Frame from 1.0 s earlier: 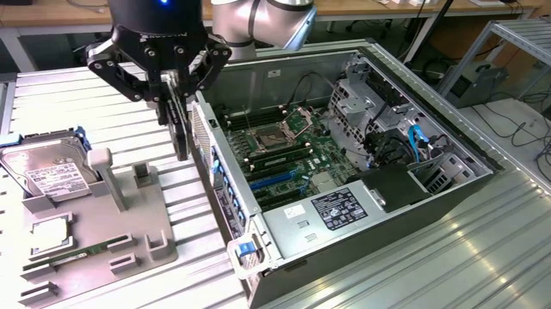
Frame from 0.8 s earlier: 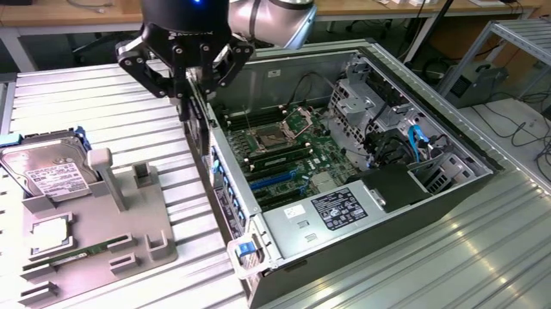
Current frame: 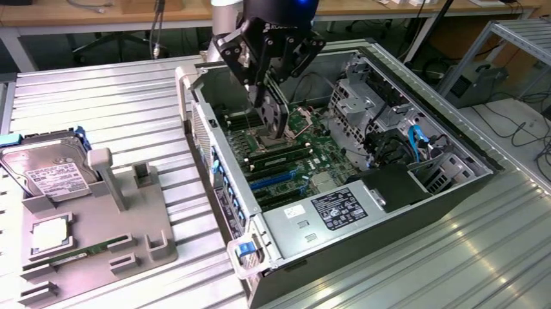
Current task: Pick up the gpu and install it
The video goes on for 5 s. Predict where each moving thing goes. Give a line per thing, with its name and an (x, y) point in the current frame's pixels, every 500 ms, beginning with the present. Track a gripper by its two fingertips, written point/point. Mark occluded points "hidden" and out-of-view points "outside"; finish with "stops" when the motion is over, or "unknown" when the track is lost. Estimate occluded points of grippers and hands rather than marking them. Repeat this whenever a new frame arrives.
green graphics card with black fan: (266, 98) (272, 97) (278, 95) (284, 94) (290, 93) (298, 91) (307, 88) (317, 86) (330, 84) (341, 82) (348, 80)
gripper: (268, 100)/(257, 103) (277, 99)/(265, 101) (283, 98)/(272, 100) (289, 97)/(278, 99) (294, 96)/(283, 98) (301, 95)/(290, 97) (310, 93)/(299, 95) (319, 92)/(309, 94) (331, 90)/(322, 92) (344, 88)/(335, 90) (350, 87)/(341, 89)

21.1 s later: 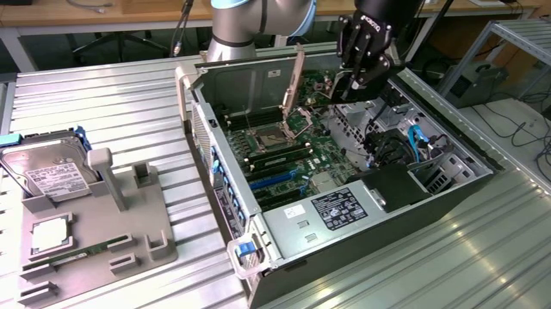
green graphics card with black fan: (337, 85) (338, 86) (338, 86) (339, 86) (339, 87) (340, 87) (338, 90) (335, 94) (333, 97) (330, 101) (329, 103)
gripper: (343, 90)/(348, 97) (342, 90)/(348, 97) (342, 90)/(349, 97) (342, 90)/(349, 97) (342, 91)/(349, 97) (342, 91)/(350, 97) (341, 92)/(348, 99) (337, 96)/(344, 103) (335, 101)/(341, 108) (333, 105)/(340, 112) (333, 106)/(339, 113)

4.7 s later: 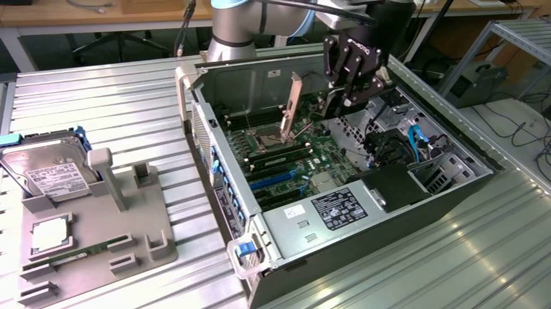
green graphics card with black fan: (329, 102) (329, 103) (328, 103) (328, 104) (328, 105) (327, 106) (327, 107) (326, 109) (323, 113) (316, 122) (307, 130)
gripper: (333, 105)/(339, 112) (333, 106)/(339, 113) (332, 107)/(339, 114) (332, 107)/(339, 114) (332, 108)/(338, 115) (332, 109)/(338, 116) (331, 109)/(338, 116) (331, 111)/(337, 117) (329, 114)/(335, 121) (324, 124)/(329, 131) (313, 132)/(318, 139)

